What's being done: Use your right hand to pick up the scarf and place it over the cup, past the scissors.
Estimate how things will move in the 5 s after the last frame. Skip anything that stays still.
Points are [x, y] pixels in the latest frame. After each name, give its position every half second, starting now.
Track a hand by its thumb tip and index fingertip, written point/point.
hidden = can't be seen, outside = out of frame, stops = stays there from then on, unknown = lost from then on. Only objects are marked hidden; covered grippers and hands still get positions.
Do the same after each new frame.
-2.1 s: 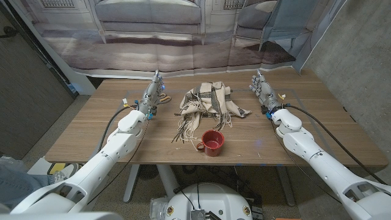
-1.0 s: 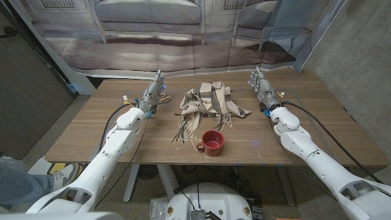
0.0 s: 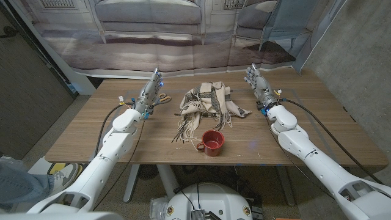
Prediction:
right robot hand: [253, 64]/[248, 68] [251, 61]/[246, 65] [249, 59]/[244, 62] [246, 57]/[241, 59] [242, 55]/[237, 57] [237, 54]/[234, 54] [230, 53]/[230, 53] [227, 53]/[226, 52] [223, 54]/[223, 52] [220, 56]/[219, 52] [216, 57]/[216, 53]

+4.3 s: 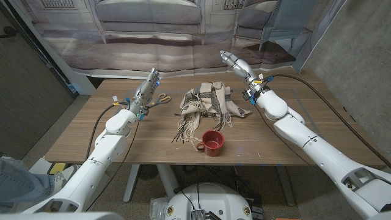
right robot hand: [221, 55]/[221, 52] [218, 57]/[218, 52] [214, 59]/[214, 53] [211, 61]/[212, 54] [207, 64]/[210, 55] [205, 66]/[208, 56] [202, 67]/[206, 56] [199, 69]/[202, 58] [196, 71]/[199, 59] [194, 74]/[197, 61] [193, 77]/[195, 62]

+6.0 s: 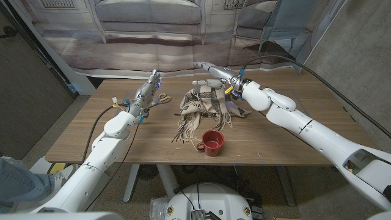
right robot hand: [192, 82]/[195, 64] [192, 86]/[194, 66] [192, 88]/[195, 68] [192, 90]/[195, 69] [194, 92]/[196, 71] [197, 93]/[197, 73] [198, 94]/[196, 75] [198, 96]/[196, 78] [198, 98]/[196, 79] [198, 99]/[197, 81] [199, 101]/[197, 84]

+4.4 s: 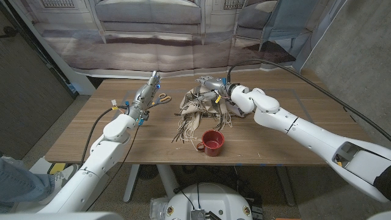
right robot hand: [198, 99]/[197, 81] [199, 101]/[197, 83] [200, 102]/[198, 85] [200, 104]/[198, 88] [201, 106]/[199, 90] [201, 107]/[199, 93] [201, 108]/[200, 94] [202, 109]/[200, 96] [203, 109]/[201, 98] [204, 107]/[201, 98] [205, 106]/[200, 99]

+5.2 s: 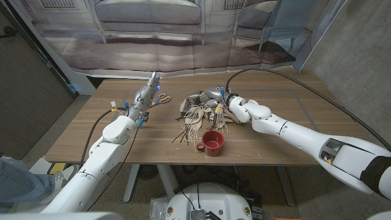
beige plaid fringed scarf: [207, 112] [207, 112] [208, 110] [209, 107] [209, 105] [208, 102] [208, 99] [208, 95] [208, 91] [208, 88] [208, 85]
right robot hand: [205, 105]/[200, 99] [205, 105]/[200, 99] [205, 101]/[200, 96] [207, 99]/[201, 93] [207, 96]/[200, 90] [206, 93]/[199, 86] [206, 88]/[199, 81] [207, 83]/[199, 76] [207, 79]/[199, 71] [208, 76]/[199, 68] [209, 73]/[199, 65]

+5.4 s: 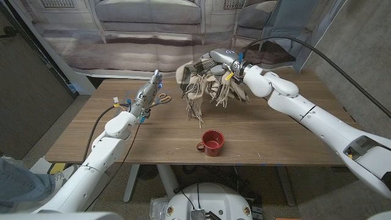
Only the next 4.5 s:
beige plaid fringed scarf: [208, 83] [208, 81] [208, 79] [208, 77] [209, 77] [211, 77] [213, 80] [214, 83] [215, 87] [217, 90]
right robot hand: [210, 71]/[200, 62] [210, 69]/[199, 59] [210, 67]/[199, 57] [211, 65]/[200, 54] [213, 65]/[201, 54] [217, 67]/[204, 54] [220, 69]/[206, 56] [222, 72]/[207, 57] [223, 75]/[207, 60] [225, 78]/[208, 63]

